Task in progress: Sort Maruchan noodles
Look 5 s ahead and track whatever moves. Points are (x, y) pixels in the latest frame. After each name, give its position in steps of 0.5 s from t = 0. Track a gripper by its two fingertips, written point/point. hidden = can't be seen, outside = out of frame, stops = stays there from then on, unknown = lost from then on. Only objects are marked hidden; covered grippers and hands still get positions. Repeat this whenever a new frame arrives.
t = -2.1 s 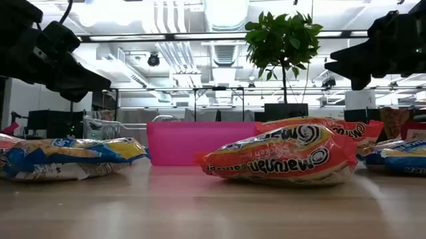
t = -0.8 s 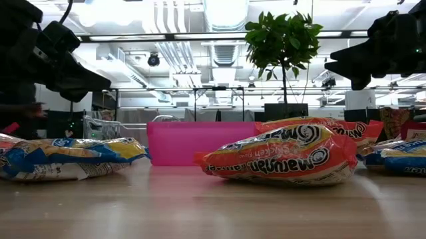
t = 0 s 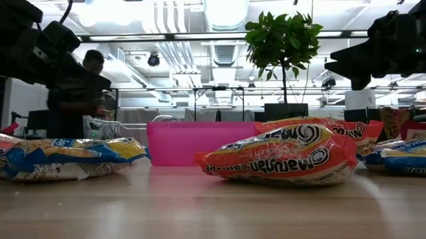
red and white snack packet: hidden hidden hidden hidden hidden hidden hidden hidden hidden (124, 67) (142, 79)
robot's left gripper: (109, 86)/(109, 86) (109, 85)/(109, 85) (116, 28)/(116, 28) (137, 12)/(137, 12) (102, 84)/(102, 84) (99, 125)/(97, 125) (106, 143)/(99, 149) (101, 153)/(97, 160) (100, 143)/(100, 143) (128, 53)/(128, 53) (143, 60)/(143, 60)
robot's right gripper: (331, 67)/(326, 74) (331, 67)/(326, 74) (328, 64)/(325, 76) (324, 68)/(325, 78) (326, 41)/(325, 52) (326, 33)/(327, 41) (327, 31)/(328, 38) (327, 30)/(326, 38) (325, 41)/(325, 48) (325, 55)/(325, 62) (326, 59)/(326, 67)

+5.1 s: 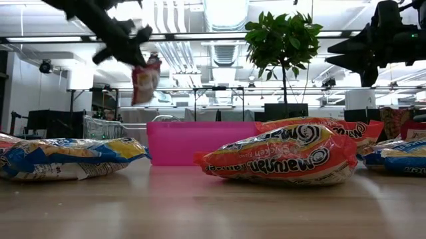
red and white snack packet: (146, 82) (160, 118) (165, 132) (165, 136) stops
robot's left gripper: (146, 71)/(146, 71) (158, 103)/(158, 103) (165, 116)/(166, 116) (169, 99)/(174, 94) (184, 35)/(186, 25) (168, 21)/(162, 12) (169, 32)/(163, 28) (170, 33)/(165, 30) (171, 35)/(168, 32) (159, 42)/(158, 40) (142, 44)/(140, 42)
robot's right gripper: (326, 59)/(326, 67) (326, 60)/(326, 67) (326, 60)/(326, 67) (326, 60)/(327, 69) (327, 31)/(325, 44) (312, 36)/(311, 47) (297, 40)/(300, 51) (314, 60)/(321, 71) (334, 94)/(350, 107) (317, 127)/(337, 138) (297, 135)/(315, 150)

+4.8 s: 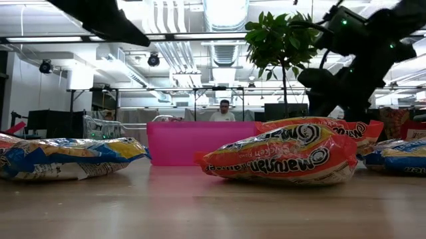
blue and yellow ramen packet: hidden hidden (298, 137) (278, 94) (254, 69) (237, 78) (240, 92) (242, 109) (245, 124) (245, 121) (245, 119)
pink plastic bin: (206, 143) (206, 143) (206, 143) (204, 143) (202, 143) (202, 143) (203, 143) (211, 143) (222, 143) stops
robot's left gripper: (147, 45)/(146, 43) (143, 37)/(141, 34) (145, 34)/(143, 32) (141, 47)/(140, 45) (126, 55)/(123, 54) (124, 63)/(121, 63) (136, 55)/(131, 54) (149, 68)/(145, 68) (153, 79)/(151, 80) (166, 78)/(164, 79) (165, 99)/(157, 106)
robot's right gripper: (303, 134)/(322, 148) (293, 138)/(310, 153) (284, 136)/(287, 138) (269, 72)/(269, 72) (243, 56)/(243, 56) (229, 80)/(229, 80) (233, 89)/(233, 89) (234, 107)/(234, 107) (236, 124)/(236, 124) (230, 110)/(234, 112) (230, 107)/(234, 109)

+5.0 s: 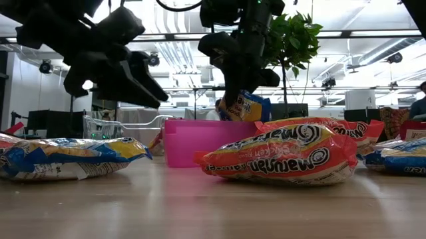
blue and yellow ramen packet: (245, 119) (253, 109) (258, 116) (261, 124) stops
orange Maruchan ramen packet: (318, 141) (318, 141) (318, 141) (318, 141) (318, 141) (318, 141) (318, 141) (318, 141) (320, 143) (323, 145) (325, 149)
pink plastic bin: (223, 143) (223, 143) (228, 143) (236, 144) stops
robot's left gripper: (165, 99)/(157, 106) (166, 116)/(159, 122) (168, 113)/(164, 117) (168, 113)/(164, 117) (169, 112)/(164, 116) (169, 108)/(165, 111) (151, 80)/(145, 79) (130, 11)/(123, 6) (137, 7)/(131, 3) (139, 3)/outside (140, 1)/outside
robot's right gripper: (230, 107)/(234, 109) (238, 97)/(239, 98) (245, 110)/(246, 110) (247, 133)/(247, 133) (249, 119)/(254, 120) (254, 108)/(256, 108) (265, 52)/(266, 53) (317, 46)/(315, 50) (343, 76)/(326, 87) (325, 126)/(309, 128) (321, 158)/(314, 156)

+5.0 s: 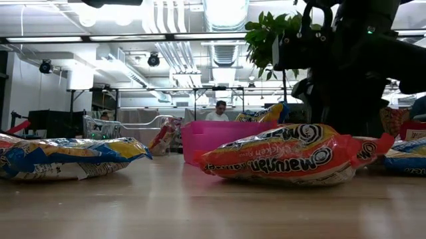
orange Maruchan ramen packet: (325, 149) (324, 130) (304, 90) (312, 106) (320, 123) (328, 139) (324, 141) (319, 144) (311, 118) (258, 41) (221, 67)
orange Maruchan ramen packet: (282, 157) (283, 157) (283, 157) (283, 157) (283, 157) (283, 157) (288, 155) (294, 153) (290, 141) (295, 161) (295, 161)
robot's left gripper: (140, 1)/outside (140, 1)/outside outside (132, 2)/(127, 0) (129, 0)/outside (129, 2)/outside (129, 2)/outside (129, 2)/outside (130, 1)/outside outside outside
robot's right gripper: (321, 158)/(314, 156) (315, 120)/(315, 120) (295, 54)/(295, 54) (263, 3)/(263, 3) (279, 18)/(278, 30) (313, 46)/(296, 72) (329, 145)/(318, 144) (315, 152)/(313, 151) (302, 97)/(302, 97) (248, 17)/(248, 17) (216, 49)/(216, 49)

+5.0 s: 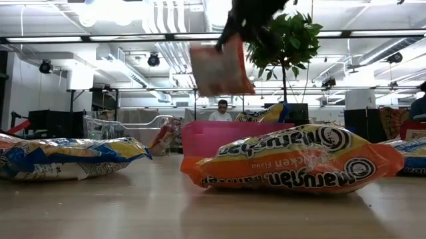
orange Maruchan ramen packet: (221, 67) (245, 135) stops
robot's left gripper: outside outside outside outside (194, 17)/(195, 16) (224, 73)/(222, 75) (221, 114)/(219, 115) (222, 128)/(220, 130) (218, 119)/(218, 119) (211, 77)/(211, 77) (196, 16)/(196, 16)
robot's right gripper: (216, 49)/(216, 49) (206, 69)/(206, 69) (211, 50)/(211, 50) (240, 23)/(240, 23) (281, 4)/(281, 4) (294, 0)/(294, 0) (293, 8)/(293, 8) (291, 15)/(291, 15) (291, 15)/(291, 15) (291, 14)/(291, 14) (299, 32)/(299, 32)

